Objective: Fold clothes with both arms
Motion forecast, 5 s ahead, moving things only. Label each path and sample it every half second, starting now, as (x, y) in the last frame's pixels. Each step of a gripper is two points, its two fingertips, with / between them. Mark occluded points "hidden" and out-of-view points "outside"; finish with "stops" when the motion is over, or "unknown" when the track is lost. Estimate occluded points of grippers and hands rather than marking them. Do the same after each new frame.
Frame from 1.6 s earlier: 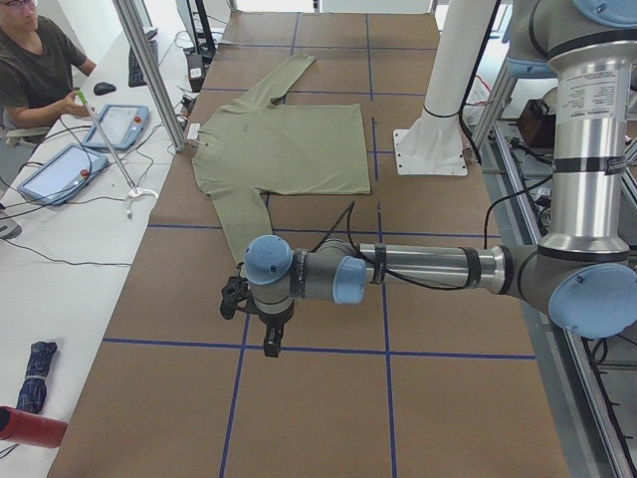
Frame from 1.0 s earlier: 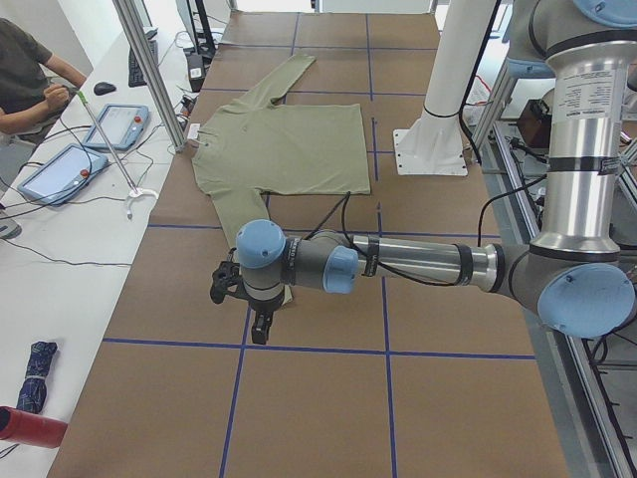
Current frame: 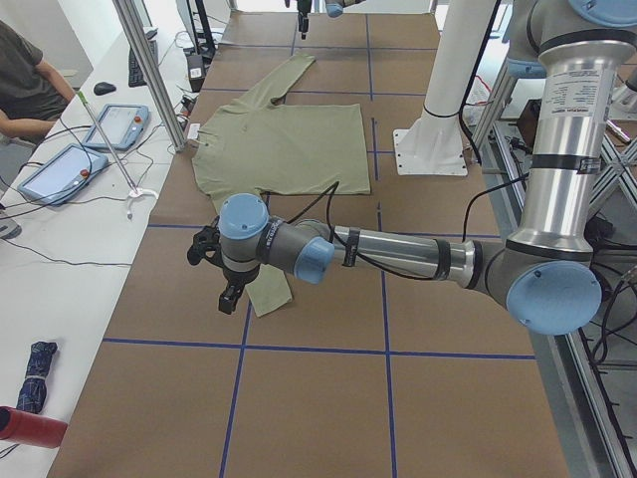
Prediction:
robot's right gripper: (304, 40)/(302, 33) (306, 51)/(304, 43) (306, 57)/(304, 48) (307, 60)/(304, 51) (307, 60)/(305, 54) (305, 59)/(305, 58) (293, 58)/(293, 58) (264, 59)/(264, 59) (249, 91)/(249, 91) (259, 135)/(259, 134) (268, 151)/(268, 151)

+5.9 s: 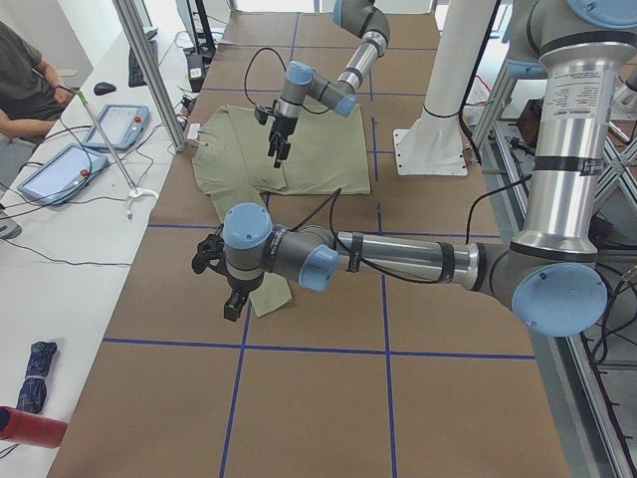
robot's left gripper: (236, 314)/(252, 282) (242, 312)/(253, 281) (271, 302)/(270, 273) (276, 304)/(272, 277) (272, 313)/(268, 287) (274, 317)/(269, 292) (274, 318)/(270, 293) (274, 316)/(270, 296) (272, 309)/(270, 301) (271, 305)/(270, 302) (272, 288)/(272, 288)
robot's right gripper: (276, 167)/(271, 157) (273, 142)/(272, 128) (272, 92)/(272, 78) (278, 58)/(276, 47) (282, 51)/(279, 41) stops

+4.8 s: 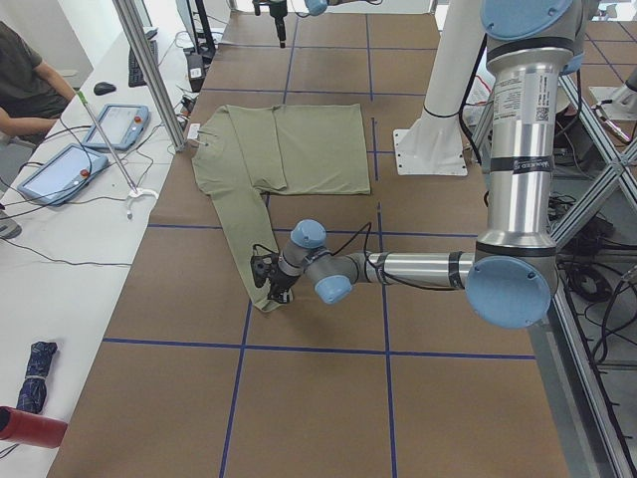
olive green long-sleeve shirt: (271, 165) (271, 164) (272, 160) (274, 156) (277, 150) stops
robot's left gripper: (271, 298)/(271, 297) (269, 270)/(268, 270) (255, 215)/(255, 215) (249, 145)/(249, 145) (263, 89)/(263, 89) (279, 86)/(279, 86) (297, 94)/(294, 89) (302, 104)/(294, 85) (304, 118)/(298, 99) (310, 142)/(309, 121) (320, 150)/(321, 129)
robot's right gripper: (284, 49)/(281, 38) (286, 47)/(283, 37) (288, 43)/(286, 33) (292, 39)/(290, 28) (297, 32)/(296, 23) (297, 32)/(296, 23) (297, 33)/(296, 24) (294, 36)/(293, 27) (295, 53)/(296, 45) (315, 74)/(317, 65) (343, 99)/(344, 89)

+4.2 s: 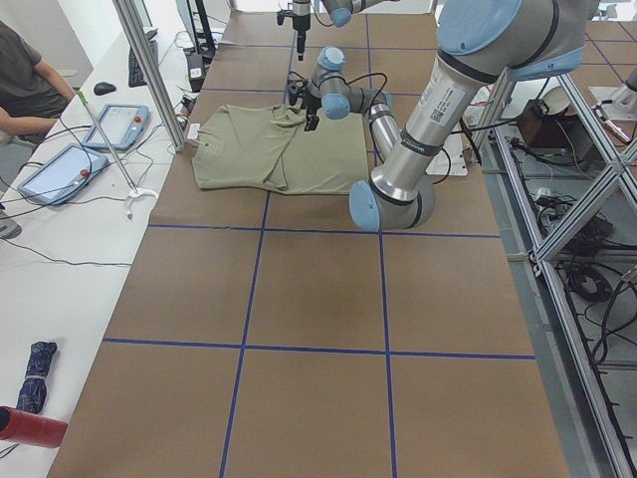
robot's left gripper: (306, 130)/(303, 110) (316, 148)/(317, 127) (321, 151)/(322, 129) (321, 151)/(322, 130) (321, 152)/(322, 131) (321, 152)/(322, 131) (321, 152)/(322, 131) (320, 153)/(321, 132) (332, 170)/(329, 151) (362, 186)/(355, 169) (365, 194)/(360, 179)
robot's right gripper: (302, 62)/(303, 53) (329, 89)/(331, 80) (350, 105)/(351, 95) (355, 111)/(355, 100) (356, 112)/(356, 102) (357, 112)/(357, 107) (358, 111)/(358, 107) (358, 109)/(358, 108) (356, 106)/(356, 106) (353, 103)/(353, 103) (352, 102)/(352, 102)

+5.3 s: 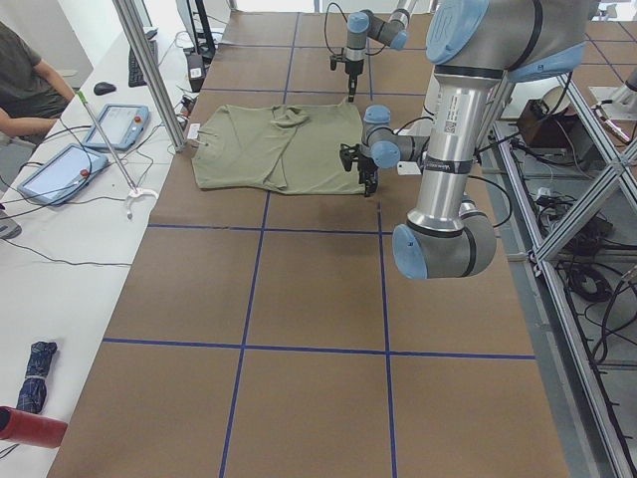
olive green long-sleeve shirt: (281, 148) (282, 147) (283, 146) (289, 145) (310, 142) (311, 144) (301, 146) (290, 147) (282, 149) stops
robot's left gripper: (366, 196)/(361, 184) (366, 194)/(363, 188) (365, 186)/(365, 186) (380, 173)/(380, 172) (408, 161)/(408, 161) (393, 152)/(393, 151) (353, 153)/(352, 153) (301, 158)/(301, 158) (263, 178)/(263, 178) (256, 189)/(256, 189) (253, 185)/(253, 185)
robot's right gripper: (351, 102)/(351, 102) (351, 102)/(351, 101) (351, 99)/(351, 99) (360, 86)/(360, 85) (382, 70)/(382, 70) (368, 74)/(368, 73) (329, 71)/(329, 71) (283, 77)/(283, 76) (259, 91)/(260, 90) (257, 98)/(257, 98) (256, 99)/(256, 98)

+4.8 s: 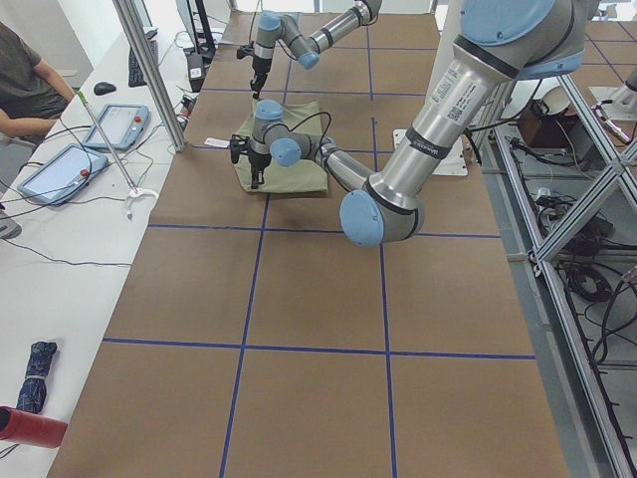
olive green long-sleeve shirt: (282, 149) (282, 149) (282, 149) (282, 151) (282, 151) (282, 151) (282, 151) (288, 147) (297, 140) (312, 132) (340, 122)
robot's left gripper: (254, 188)/(254, 187) (252, 185)/(252, 185) (251, 185)/(250, 185) (251, 186)/(249, 171) (257, 176)/(254, 158) (259, 174)/(256, 156) (259, 176)/(257, 158) (260, 177)/(257, 159) (260, 176)/(257, 157) (261, 173)/(258, 155) (276, 169)/(273, 150)
robot's right gripper: (256, 99)/(257, 98) (255, 99)/(256, 98) (255, 99)/(256, 99) (261, 102)/(266, 96) (297, 102)/(301, 95) (312, 107)/(315, 99) (312, 111)/(315, 104) (314, 109)/(315, 107) (336, 100)/(336, 99) (384, 96)/(384, 96) (405, 93)/(405, 91)

